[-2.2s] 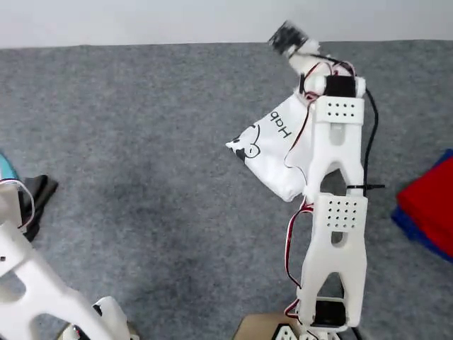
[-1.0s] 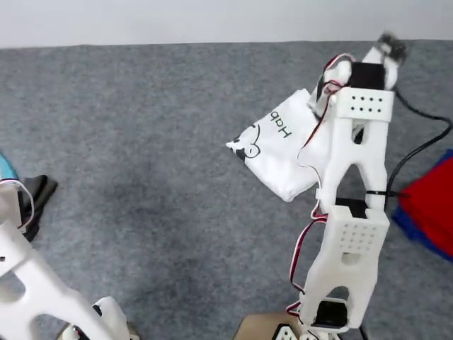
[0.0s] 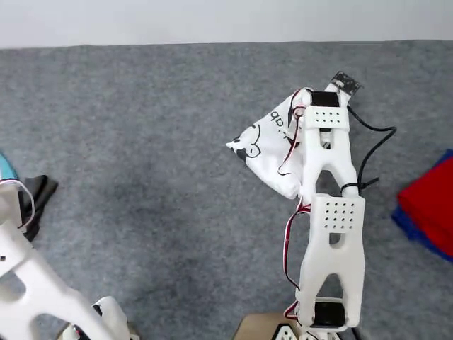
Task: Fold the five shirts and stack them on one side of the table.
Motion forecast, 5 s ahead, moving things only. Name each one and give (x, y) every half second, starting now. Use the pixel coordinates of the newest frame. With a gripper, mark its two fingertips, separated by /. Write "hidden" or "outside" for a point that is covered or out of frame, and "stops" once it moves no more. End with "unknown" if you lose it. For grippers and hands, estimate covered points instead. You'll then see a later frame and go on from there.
folded white printed shirt: (289, 145) (297, 150) (348, 148) (408, 152) (438, 183) (446, 201) (448, 204) (449, 205) (447, 205) stops
left gripper: (21, 230)/(4, 230) (21, 230)/(4, 230) (21, 230)/(4, 230) (21, 230)/(4, 230) (21, 230)/(4, 230) (21, 230)/(4, 230) (21, 230)/(4, 230) (21, 230)/(4, 230) (21, 230)/(4, 230) (21, 230)/(4, 230) (32, 227)/(11, 227)
right gripper: (303, 144)/(316, 150) (313, 141)/(322, 147) (363, 130)/(370, 135) (425, 128)/(432, 133) outside outside outside outside outside (430, 164)/(449, 174) (437, 156)/(452, 163)

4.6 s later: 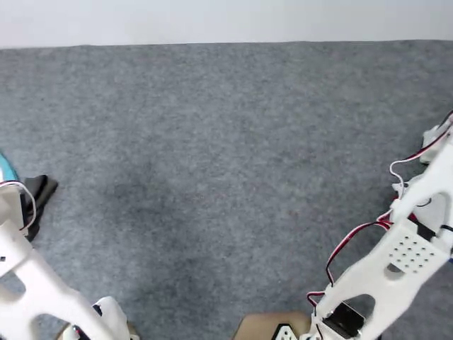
dark olive printed shirt: (21, 205) (21, 205) (21, 205) (21, 205) (20, 203) (62, 173) (134, 125) (164, 137) (125, 192) (115, 196) (108, 197)
left gripper: (21, 230)/(4, 230) (34, 225)/(12, 225) (46, 220)/(18, 220) (36, 203)/(9, 201) (26, 191)/(12, 190) (47, 145)/(39, 144) (89, 74)/(81, 74) (91, 64)/(83, 64) (61, 138)/(54, 137) outside outside
right gripper: (430, 164)/(449, 174) (431, 160)/(446, 167) (403, 183)/(418, 188) (386, 205)/(398, 209) (379, 217)/(390, 221) (377, 223)/(388, 226) (377, 225)/(388, 227) (370, 224)/(381, 227) (329, 221)/(341, 220) (267, 221)/(278, 215) (198, 224)/(208, 212)

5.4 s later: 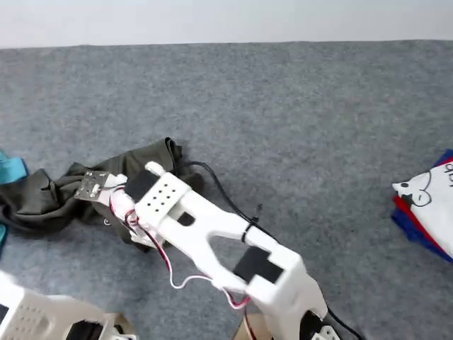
dark olive printed shirt: (108, 197) (108, 197) (108, 197) (108, 197) (109, 195) (114, 194) stops
right gripper: (157, 241)/(168, 223) (150, 241)/(164, 218) (134, 239)/(147, 218) (153, 245)/(159, 238) (167, 211)/(172, 205) (204, 184)/(209, 179) (192, 194)/(203, 182) (178, 222)/(191, 205) (175, 232)/(184, 218) (181, 211)/(186, 205) (192, 181)/(197, 176)

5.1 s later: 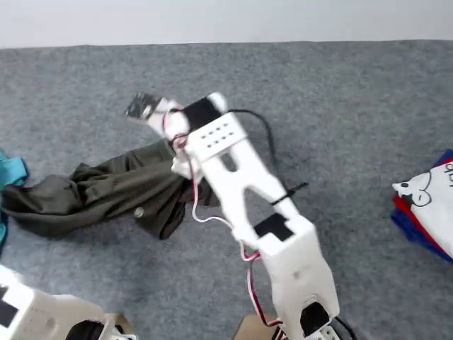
dark olive printed shirt: (116, 193) (150, 184) (160, 195) (176, 202) stops
left gripper: outside outside (80, 172)/(44, 174) (113, 208)/(84, 195) (108, 228)/(81, 211) (107, 240)/(82, 220) (111, 240)/(87, 221) (104, 235)/(94, 227) (102, 231)/(96, 225) (102, 227)/(96, 222) (100, 223)/(94, 218)
right gripper: (195, 175)/(200, 170) (239, 140)/(244, 135) (271, 199)/(276, 194) (295, 210)/(299, 205) (295, 210)/(299, 205) (294, 210)/(298, 205) (290, 209)/(294, 204) stops

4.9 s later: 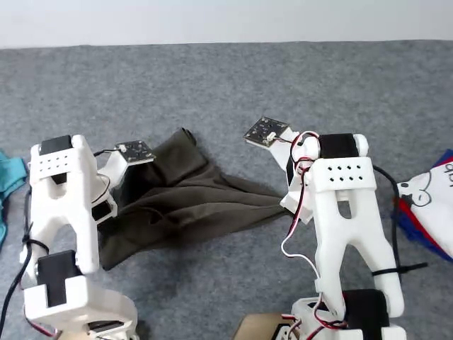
dark olive printed shirt: (176, 200) (174, 197) (174, 203) (174, 205) (174, 205) (174, 205) (174, 205) (174, 204) (173, 203) (182, 173) (189, 146)
left gripper: (101, 225)/(96, 220) (93, 217)/(88, 212) (106, 230)/(85, 214) (114, 249)/(89, 231) (115, 261)/(89, 241) (106, 275)/(86, 257) (97, 267)/(91, 262) (94, 258)/(88, 253) (91, 249)/(85, 244) (66, 176)/(60, 172) (24, 123)/(20, 119)
right gripper: (289, 209)/(293, 204) (289, 209)/(293, 204) (289, 209)/(293, 204) (289, 209)/(293, 204) (289, 209)/(293, 204) (289, 209)/(293, 204) (289, 209)/(293, 204) (289, 206)/(293, 201) (290, 204)/(294, 199) (318, 157)/(323, 151) (345, 113)/(352, 106)

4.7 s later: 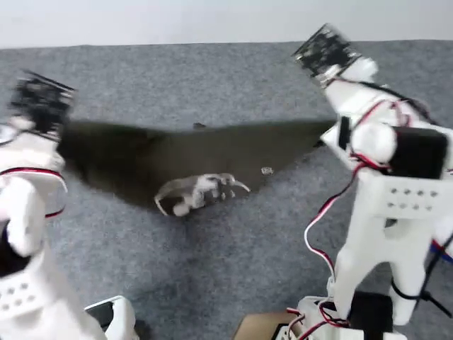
dark olive printed shirt: (185, 161) (191, 136) (204, 166) (215, 211) (217, 210) (222, 198) (224, 198) (223, 181) (227, 158) (229, 161) (227, 174)
left gripper: (57, 147)/(50, 143) (2, 106)/(0, 103) outside outside (11, 127)/(2, 125) (79, 134)/(71, 131) (125, 120)/(118, 117) (137, 80)/(131, 79) (154, 47)/(147, 46) (165, 55)/(158, 53) (164, 82)/(157, 80)
right gripper: (329, 138)/(335, 132) (356, 96)/(363, 89) (420, 116)/(427, 109) (443, 159)/(451, 152) (405, 156)/(413, 150) (357, 134)/(364, 129) (324, 122)/(330, 118) (316, 94)/(322, 90) (326, 69)/(333, 65) (327, 78)/(333, 74) (330, 101)/(336, 97)

